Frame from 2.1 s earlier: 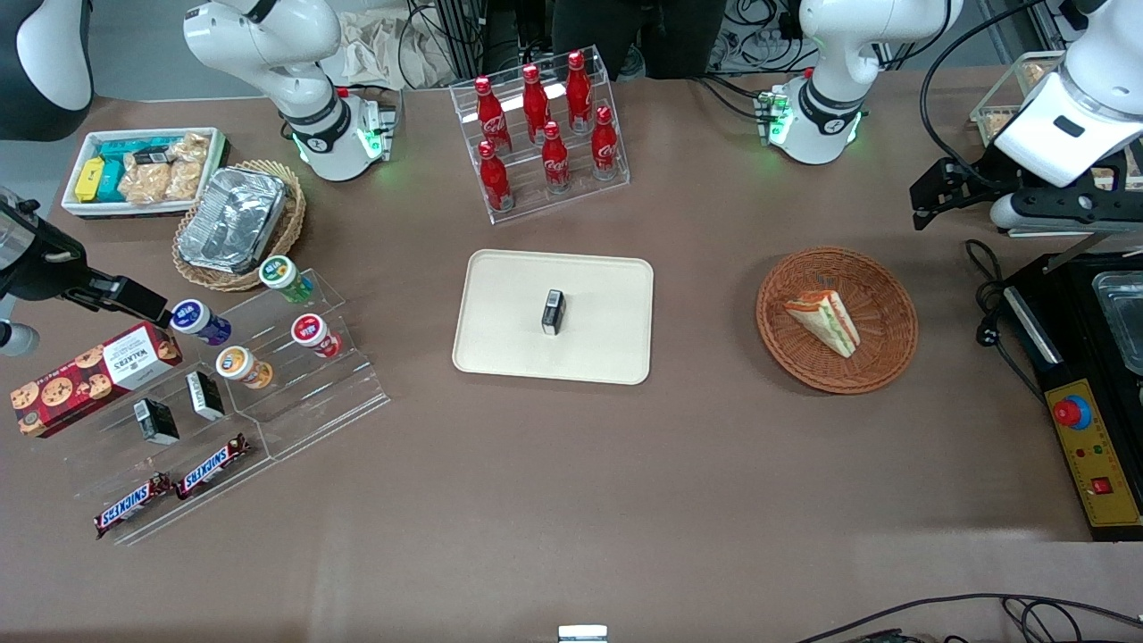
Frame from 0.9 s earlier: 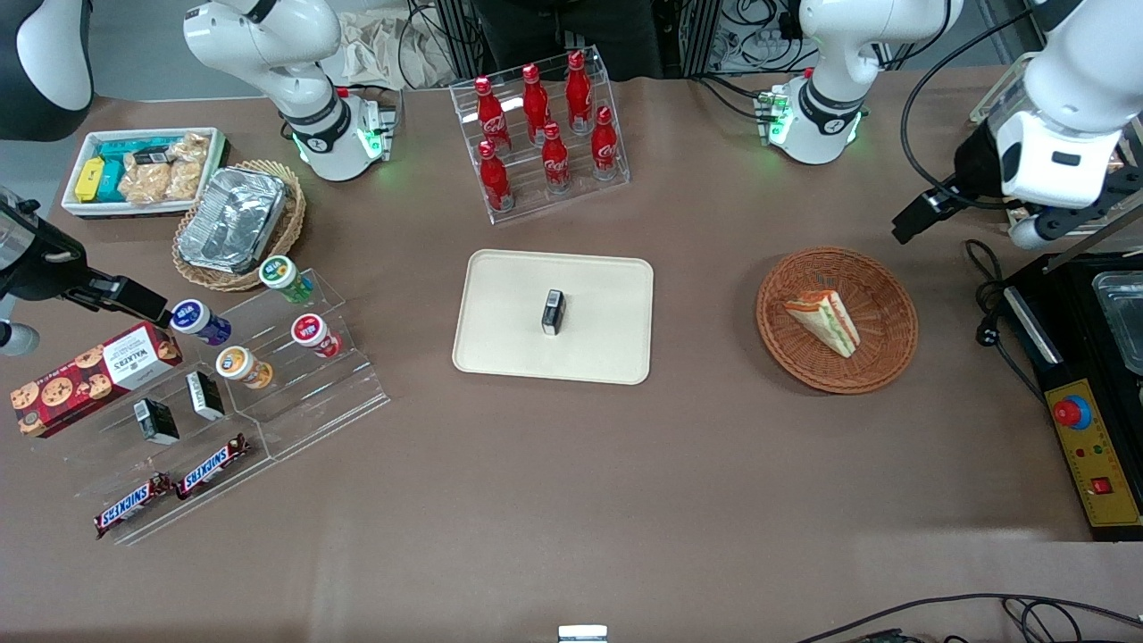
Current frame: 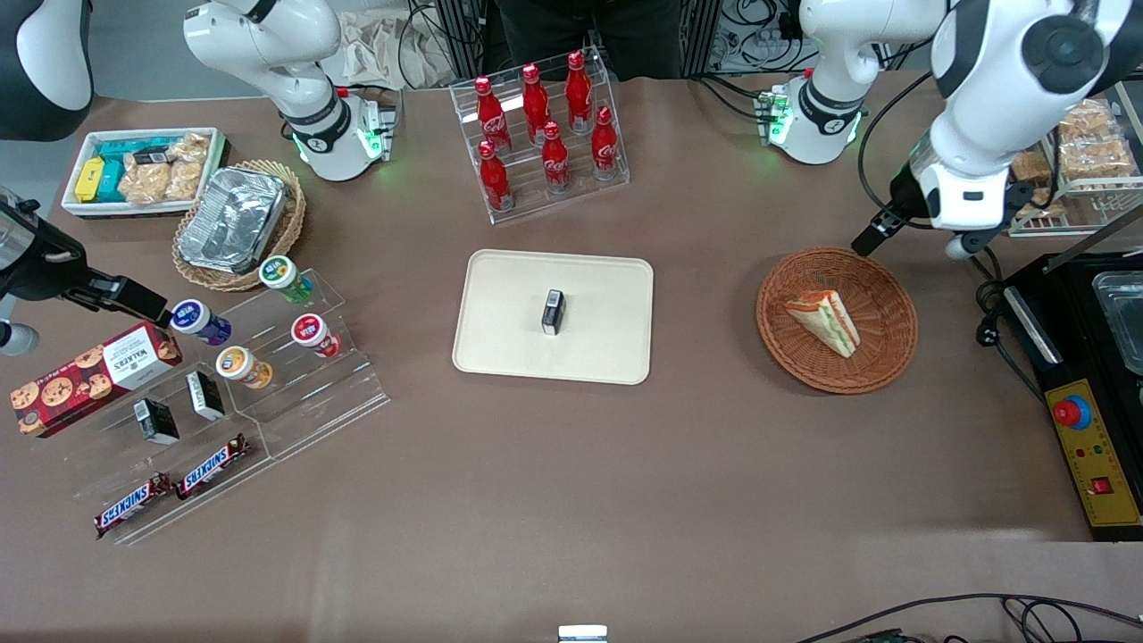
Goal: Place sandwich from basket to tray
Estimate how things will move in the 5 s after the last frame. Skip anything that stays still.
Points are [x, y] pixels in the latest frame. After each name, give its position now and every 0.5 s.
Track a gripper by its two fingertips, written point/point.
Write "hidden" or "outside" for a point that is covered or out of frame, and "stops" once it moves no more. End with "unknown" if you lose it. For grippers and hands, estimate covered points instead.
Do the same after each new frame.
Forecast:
wrapped triangular sandwich: [825, 321] [825, 321] [825, 321] [825, 321] [826, 322] [831, 323] [836, 324] [854, 309] [898, 262] [883, 255] [819, 266]
gripper: [861, 252]/[898, 215] [842, 271]/[873, 237] [832, 294]/[861, 261] [821, 310]/[851, 279] [818, 318]/[848, 287] [814, 327]/[841, 298] [821, 321]/[831, 311] [853, 300]/[860, 293] [896, 246]/[905, 242] [887, 232]/[897, 231] [813, 232]/[823, 233]

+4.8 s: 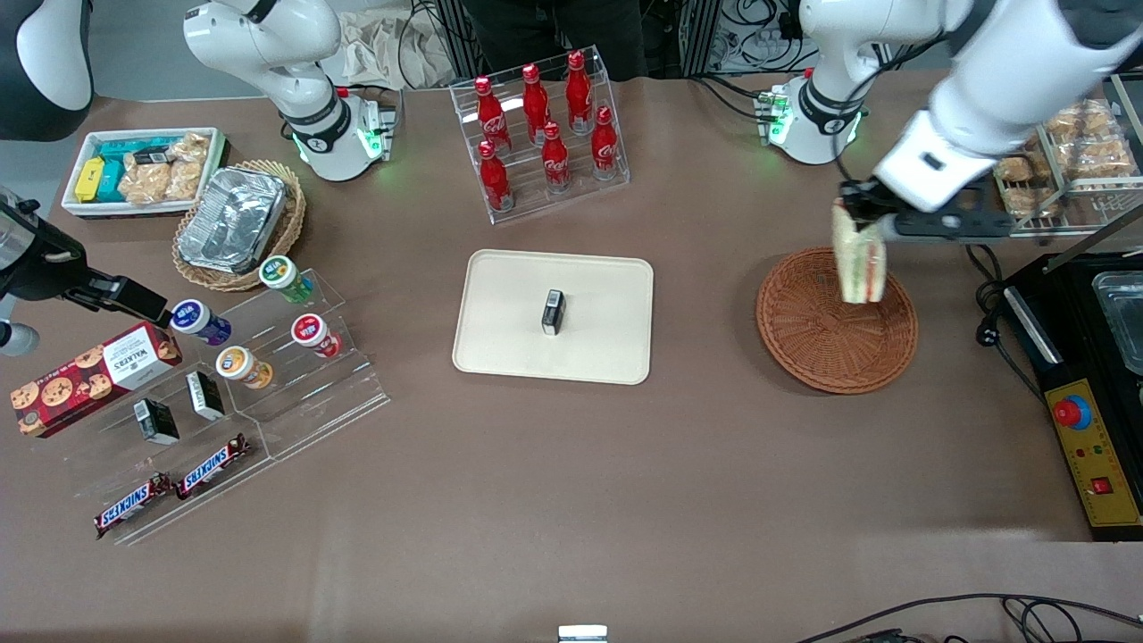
wrapped triangular sandwich: [859, 254] [773, 280] [716, 297] [659, 314] [626, 324] stops
gripper: [858, 227]/[869, 227] [770, 245]/[780, 246] [690, 273]/[699, 274] [636, 296]/[644, 297] [618, 302]/[625, 304] [622, 310]/[629, 312] [612, 311]/[641, 318] [605, 304]/[653, 314] [678, 308]/[737, 311] [767, 305]/[832, 311] [854, 286]/[924, 291]

